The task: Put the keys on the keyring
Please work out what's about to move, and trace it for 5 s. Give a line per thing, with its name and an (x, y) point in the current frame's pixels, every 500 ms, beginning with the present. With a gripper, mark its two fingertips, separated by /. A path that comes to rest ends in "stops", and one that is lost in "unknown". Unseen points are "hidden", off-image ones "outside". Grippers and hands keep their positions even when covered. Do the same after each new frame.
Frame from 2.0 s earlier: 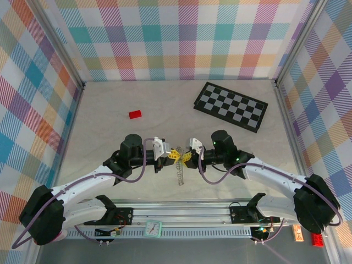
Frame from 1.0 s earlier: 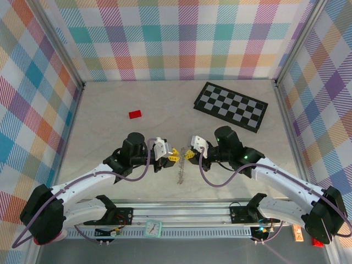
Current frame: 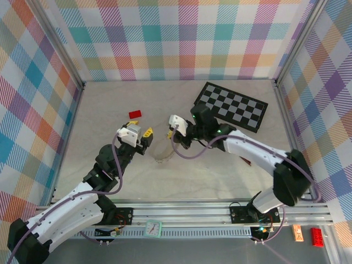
metal keyring plate with small rings: (164, 149) (153, 140) (161, 153) (168, 162) (170, 163) (171, 163) (171, 163) (170, 163) (169, 163) (167, 162) (165, 162)
key with green tag: hidden hidden hidden hidden hidden (191, 176) (191, 176) (191, 175) (190, 175) (187, 173) (184, 172)
robot's left gripper: (139, 122)/(151, 128) (130, 122)/(143, 125) (127, 122)/(141, 125) (128, 123)/(142, 125) (131, 124)/(146, 127) (136, 125)/(150, 129) stops
robot's right gripper: (169, 136)/(169, 136) (159, 130)/(159, 129) (183, 160)/(183, 159) (191, 173)/(192, 171) (188, 163)/(190, 159) (191, 161)/(196, 161) (188, 160)/(193, 161) (191, 161)/(194, 162) (190, 161)/(190, 161) (188, 159)/(188, 159) (184, 155)/(185, 155)

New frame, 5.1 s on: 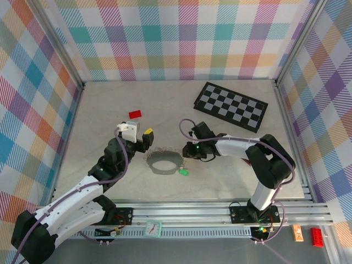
metal keyring plate with small rings: (164, 162) (164, 162) (164, 162) (163, 162) (159, 162) (157, 161) (156, 159) (156, 157) (160, 156) (163, 155) (166, 155)
key with green tag: (183, 172) (183, 172) (183, 172) (183, 172) (182, 172) (178, 171) (176, 168) (174, 166) hidden hidden (179, 158)
robot's left gripper: (135, 125)/(150, 129) (135, 125)/(150, 129) (135, 125)/(150, 129) (135, 125)/(150, 129) (135, 125)/(150, 129) (135, 126)/(150, 129) (133, 126)/(148, 129) (127, 128)/(142, 130) (142, 132)/(153, 138) (149, 127)/(156, 134) (148, 135)/(157, 139)
robot's right gripper: (183, 155)/(186, 155) (184, 160)/(188, 159) (182, 166)/(187, 164) (179, 163)/(184, 162) (177, 163)/(180, 162) (172, 164)/(175, 163) (175, 162)/(175, 162) (174, 156)/(174, 156) (174, 151)/(174, 151) (174, 152)/(174, 152) (180, 149)/(180, 149)

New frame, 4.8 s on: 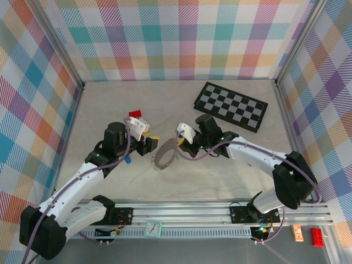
metal keyring plate with small rings: (166, 153) (167, 157) (168, 160) (168, 162) stops
key with green tag: (178, 156) (180, 161) (182, 167) (183, 170) stops
robot's left gripper: (150, 132)/(158, 138) (148, 132)/(157, 136) (148, 130)/(158, 134) (146, 131)/(157, 135) (143, 133)/(154, 136) (139, 135)/(150, 137) (138, 137)/(148, 137) (140, 157)/(147, 154) (142, 165)/(146, 161) (147, 164)/(150, 161) (149, 162)/(150, 161)
robot's right gripper: (178, 146)/(178, 146) (183, 159)/(183, 158) (188, 161)/(188, 160) (186, 160)/(191, 157) (187, 164)/(191, 163) (184, 163)/(189, 163) (186, 163)/(190, 162) (187, 160)/(191, 159) stops

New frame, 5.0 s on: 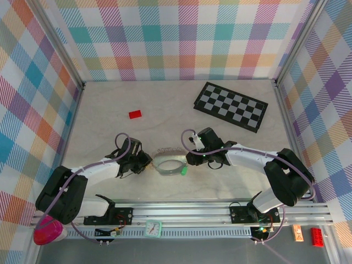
metal keyring plate with small rings: (169, 163) (165, 156) (164, 150) (172, 147) (171, 153) (168, 158) (168, 160) (170, 162) (171, 163) stops
key with green tag: (184, 170) (177, 168) (173, 165) (185, 153) (172, 154) (170, 161) (171, 164) (171, 164) (171, 164) (173, 158) (173, 156)
robot's left gripper: (149, 162)/(150, 161) (148, 158)/(148, 158) (156, 133)/(156, 133) (165, 132)/(165, 132) (169, 144)/(169, 144) (171, 151)/(171, 151) (174, 151)/(174, 151) (174, 151)/(174, 151) (174, 149)/(174, 153) (171, 150)/(172, 156) (171, 153)/(172, 157)
robot's right gripper: (188, 159)/(191, 158) (188, 158)/(192, 157) (197, 138)/(200, 137) (199, 125)/(203, 123) (188, 137)/(192, 132) (180, 154)/(181, 149) (175, 156)/(176, 152) (173, 154)/(174, 152) (173, 154)/(173, 154) (176, 157)/(176, 157) (174, 158)/(174, 158)

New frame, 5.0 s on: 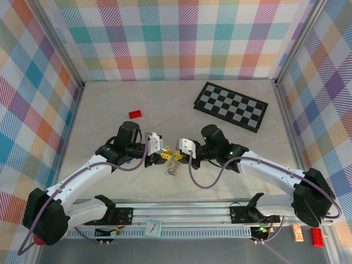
key with green tag: (173, 156) hidden (172, 159) (172, 159) (174, 158) (186, 173) hidden hidden hidden (175, 162) (175, 161)
robot's right gripper: (174, 158)/(174, 158) (173, 158)/(173, 157) (182, 159)/(182, 154) (178, 156)/(179, 152) (176, 154)/(177, 151) (176, 153)/(176, 153) (177, 153)/(177, 153) (182, 159)/(182, 153) (178, 159)/(179, 154) (177, 157)/(177, 153) (183, 158)/(183, 153)

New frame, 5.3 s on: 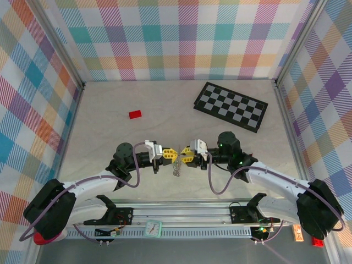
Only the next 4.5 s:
metal keyring plate with small rings: (177, 162) (178, 163) (178, 163) (177, 162) (177, 163) (161, 152) (145, 141) (132, 136) (123, 135) (114, 133)
robot's left gripper: (178, 154)/(178, 154) (178, 154)/(178, 154) (178, 154)/(178, 154) (177, 154)/(177, 155) (176, 156)/(176, 156) (169, 144)/(169, 144) (147, 129)/(147, 129) (109, 121)/(109, 121) (100, 121)/(100, 121) (100, 121)/(100, 121)
robot's right gripper: (181, 159)/(181, 154) (179, 157)/(179, 154) (179, 157)/(179, 154) (179, 156)/(179, 156) (178, 158)/(179, 156) (184, 149)/(187, 140) (175, 137)/(179, 133) (142, 153)/(147, 149) (127, 157)/(132, 151) (124, 158)/(127, 154)

